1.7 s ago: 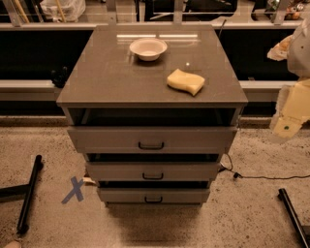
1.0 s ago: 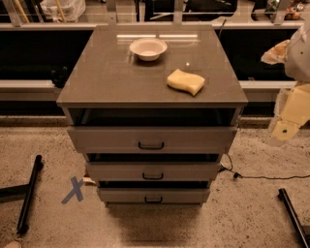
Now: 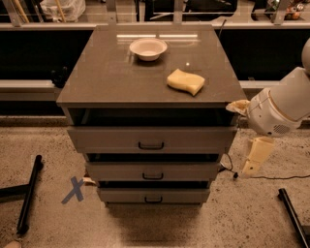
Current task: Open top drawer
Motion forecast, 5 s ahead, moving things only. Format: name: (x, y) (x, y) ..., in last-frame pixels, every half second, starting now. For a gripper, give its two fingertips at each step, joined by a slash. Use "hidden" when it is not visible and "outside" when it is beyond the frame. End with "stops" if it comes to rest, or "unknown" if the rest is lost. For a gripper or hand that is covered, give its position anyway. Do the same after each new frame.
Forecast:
gray drawer with black handle: (152, 126) (152, 126) (152, 126) (152, 126) (152, 126) (152, 126) (152, 126) (152, 126) (152, 126) (152, 129) (152, 134)
robot gripper: (227, 108)/(245, 176) (220, 117)/(237, 179) (216, 121)/(232, 178) (213, 120)/(227, 175) (212, 118)/(223, 172) (207, 118)/(220, 171) (202, 118)/(217, 171) (197, 119)/(213, 170) (191, 124)/(206, 170) (192, 129)/(198, 158) (194, 139)/(197, 154)

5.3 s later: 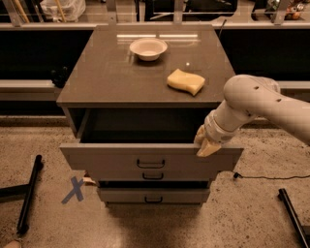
gray drawer with black handle: (152, 136) (152, 136) (152, 136) (152, 134) (152, 134) (152, 134) (152, 135) (152, 141) (152, 144) stops
robot gripper: (195, 144)/(198, 155) (195, 144)/(198, 155) (195, 144)/(198, 154) (195, 134)/(206, 165) (193, 123)/(213, 177) (191, 134)/(212, 180) (191, 140)/(205, 178) (194, 150)/(202, 168) (197, 157)/(203, 169) stops

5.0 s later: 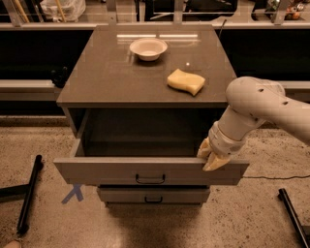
robot gripper: (198, 157)/(203, 170) (198, 153)/(215, 184) (194, 139)/(225, 191) (194, 152)/(212, 185) (195, 158)/(203, 176) (197, 159)/(205, 177) (199, 158)/(205, 176) (198, 156)/(209, 180) (197, 150)/(220, 191) (198, 144)/(230, 197) (203, 137)/(236, 193)

